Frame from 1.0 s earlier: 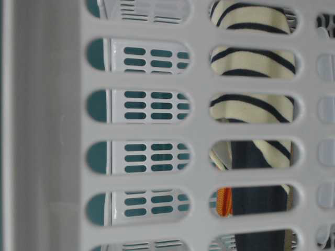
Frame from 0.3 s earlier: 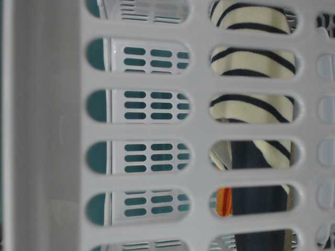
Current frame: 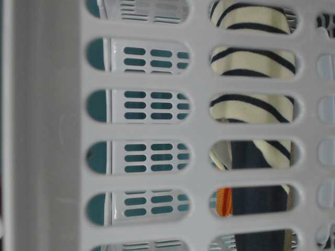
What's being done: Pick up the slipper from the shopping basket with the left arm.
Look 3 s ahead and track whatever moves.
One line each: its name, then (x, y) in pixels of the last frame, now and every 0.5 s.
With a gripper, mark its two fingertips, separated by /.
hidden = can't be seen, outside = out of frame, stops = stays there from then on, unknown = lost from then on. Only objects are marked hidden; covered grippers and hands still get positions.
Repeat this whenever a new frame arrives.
cream and navy striped slipper: (256, 131) (256, 131) (257, 131) (259, 130) (175, 117) (138, 124) (127, 128)
left gripper: (91, 153)/(76, 157) (182, 113)/(173, 123) (229, 97)/(222, 107) (245, 96)/(238, 105) (168, 80)/(162, 88) (120, 84)/(115, 91) (104, 88)/(99, 96)

